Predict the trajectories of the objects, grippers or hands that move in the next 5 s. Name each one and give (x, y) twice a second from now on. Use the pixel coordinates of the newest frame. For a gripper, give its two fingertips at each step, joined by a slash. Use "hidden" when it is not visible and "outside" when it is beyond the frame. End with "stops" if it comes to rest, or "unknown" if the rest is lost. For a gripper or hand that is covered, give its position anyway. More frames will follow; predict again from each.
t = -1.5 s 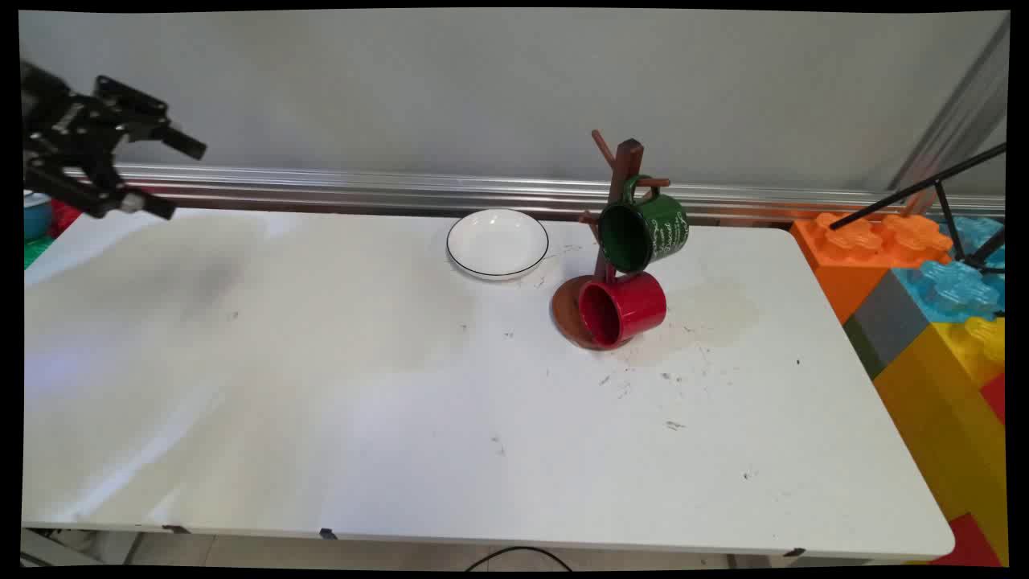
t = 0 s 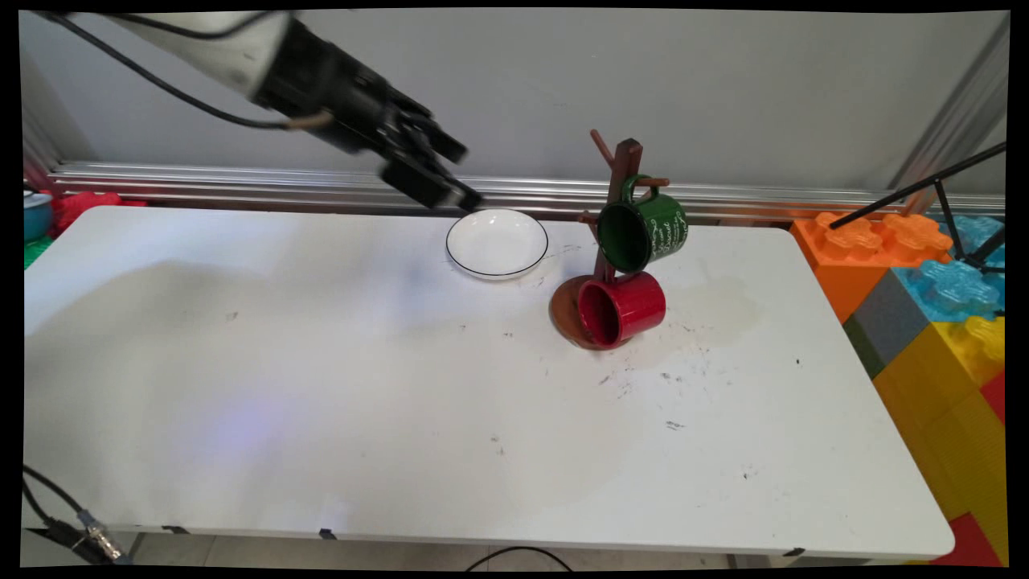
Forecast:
green mug with white lettering: (645, 228) (645, 228) (645, 228) (645, 228) (645, 228) (649, 228) (658, 226) (664, 224) stops
black two-finger gripper: (479, 203)/(465, 154) (541, 236)/(524, 189) (604, 270)/(583, 224) (645, 282)/(619, 238) (672, 279)/(640, 238) (687, 273)/(658, 240) (687, 263)/(671, 244) (688, 256)/(680, 244) (687, 254)/(679, 243) (682, 255)/(675, 245) (673, 261)/(668, 250)

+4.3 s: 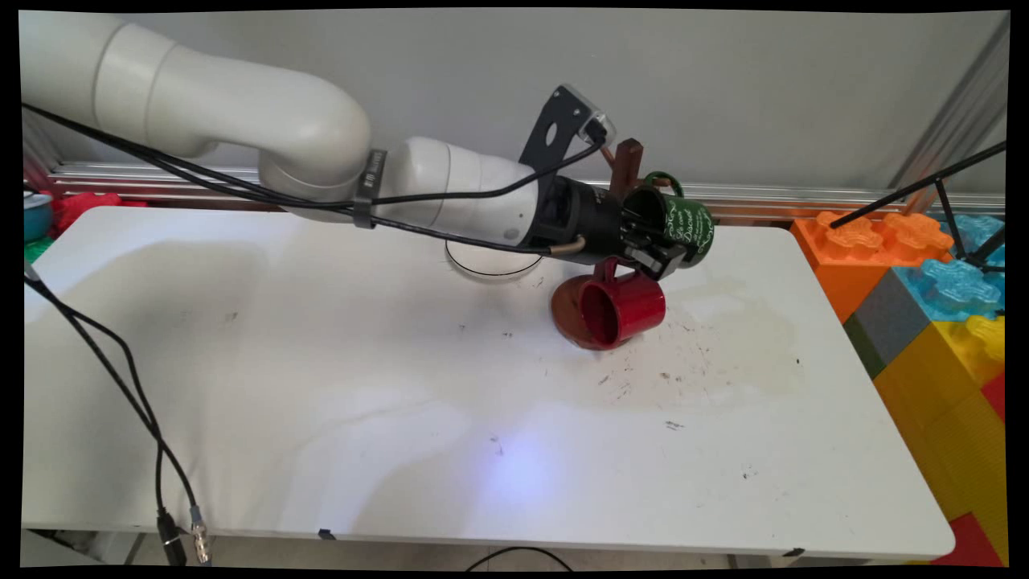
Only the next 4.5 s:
green mug with white lettering: (669, 225) (668, 229) (650, 231) (573, 228) (496, 223) (455, 227) (443, 243) (439, 263) (438, 278) (439, 290)
black two-finger gripper: (687, 253)/(679, 243) (677, 258)/(671, 247) (651, 263)/(647, 251) (565, 261)/(564, 248) (480, 256)/(482, 244) (434, 257)/(440, 247) (421, 272)/(428, 263) (419, 291)/(425, 283) (417, 306)/(426, 296) (415, 319)/(427, 307)

